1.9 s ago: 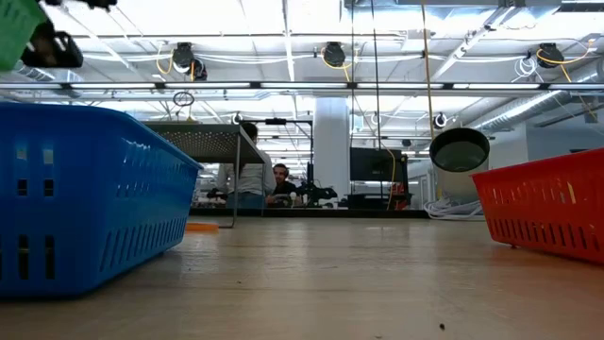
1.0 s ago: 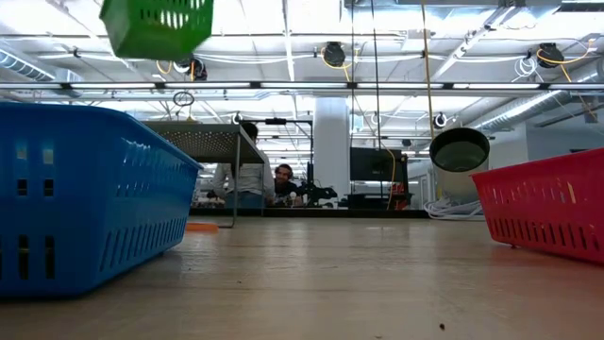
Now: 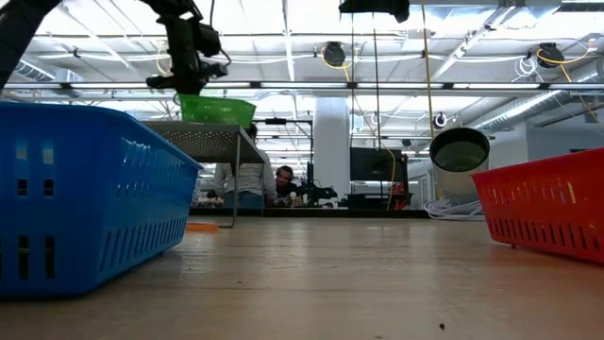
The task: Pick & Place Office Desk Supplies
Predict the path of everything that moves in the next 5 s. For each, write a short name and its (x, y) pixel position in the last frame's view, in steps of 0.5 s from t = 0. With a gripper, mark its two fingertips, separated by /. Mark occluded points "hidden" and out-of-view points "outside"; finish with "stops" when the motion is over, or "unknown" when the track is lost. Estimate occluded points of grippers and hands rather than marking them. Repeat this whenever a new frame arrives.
green plastic basket: (216, 113) (217, 122) (218, 130) (218, 133) stops
robot's left gripper: (194, 115)/(194, 115) (206, 135)/(206, 135) (187, 134)/(187, 134) (187, 134)/(187, 134) (187, 134)/(189, 134) (185, 134)/(192, 134) (188, 134)/(194, 133) (186, 134)/(193, 134) (186, 124)/(193, 124) (190, 75)/(196, 72) outside
robot's right gripper: outside/(340, 11) outside/(339, 14) (335, 0)/(340, 17) (337, 3)/(342, 20) (337, 3)/(342, 20) (337, 3)/(342, 20) (338, 6)/(343, 22) (338, 7)/(343, 23) (336, 20)/(341, 39) (334, 17)/(339, 35) (337, 9)/(342, 28)

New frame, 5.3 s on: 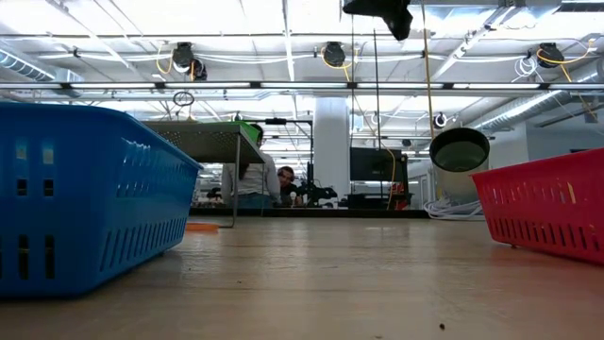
blue plastic basket: (83, 196) (83, 196) (83, 196) (83, 196) (87, 196) (114, 196) (140, 196) (144, 196) (149, 196) (150, 196) (154, 196)
robot's left gripper: outside outside outside outside outside (83, 248)/(91, 240) (148, 203)/(159, 192) (151, 203)/(161, 193) (193, 190)/(204, 178) (202, 190)/(213, 179) (228, 148)/(236, 131)
robot's right gripper: outside/(344, 13) outside outside outside outside outside outside outside (448, 31)/(435, 50) (466, 49)/(450, 63) (464, 106)/(449, 115)

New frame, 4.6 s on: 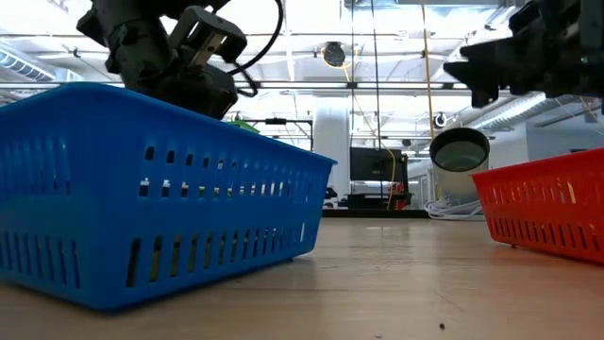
robot's left gripper: (209, 186)/(219, 175) (234, 136)/(241, 119) (161, 118)/(169, 114) (133, 171)/(141, 173) (115, 186)/(143, 195) (105, 205)/(135, 218) (100, 208)/(130, 223) (99, 218)/(127, 236) (103, 226)/(118, 237) (110, 226)/(110, 226) (114, 140)/(114, 140)
robot's right gripper: (463, 77)/(448, 88) (464, 107)/(449, 116) stops

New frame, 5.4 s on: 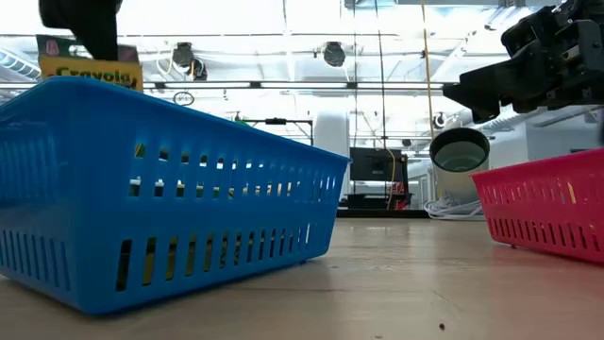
yellow Crayola crayon box: (94, 108) (161, 70) (231, 51) (252, 69) (236, 89) (216, 106) (202, 158) (198, 184) stops
robot's left gripper: (113, 73)/(113, 73) (166, 25)/(166, 25) outside (252, 28)/(252, 28) (219, 41)/(219, 41) (196, 50)/(194, 50) (172, 48)/(157, 41) (210, 41)/(156, 8) (229, 61)/(229, 25) (222, 105)/(235, 91) (200, 131)/(227, 129)

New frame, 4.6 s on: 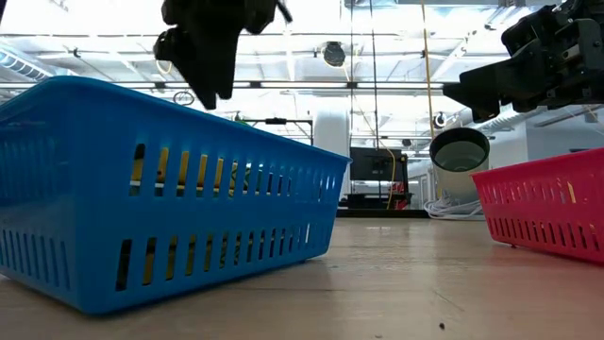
robot's left gripper: (214, 112)/(229, 101) (201, 141)/(230, 139) (215, 164)/(217, 164) (189, 180)/(190, 180) (187, 210)/(188, 210) (190, 218)/(190, 219) (201, 223)/(202, 223) (203, 224)/(204, 224) (194, 240)/(195, 240) (141, 240)/(141, 240) (180, 165)/(182, 165)

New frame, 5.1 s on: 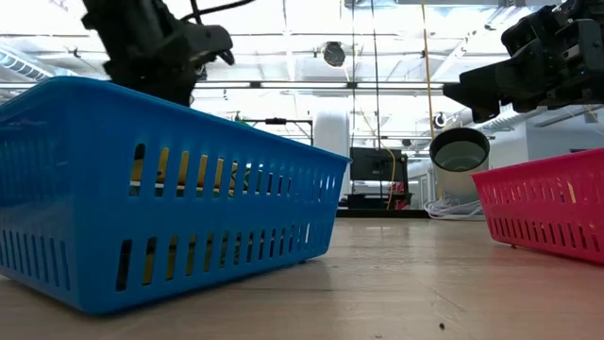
robot's left gripper: (187, 159)/(191, 157) (240, 150)/(255, 137) (242, 147)/(251, 134) (248, 141)/(253, 128) (220, 139)/(231, 127) (252, 162)/(269, 151) (247, 169)/(250, 164) (231, 166)/(215, 166) (236, 189)/(219, 193) (248, 192)/(226, 192) (243, 199)/(227, 202)

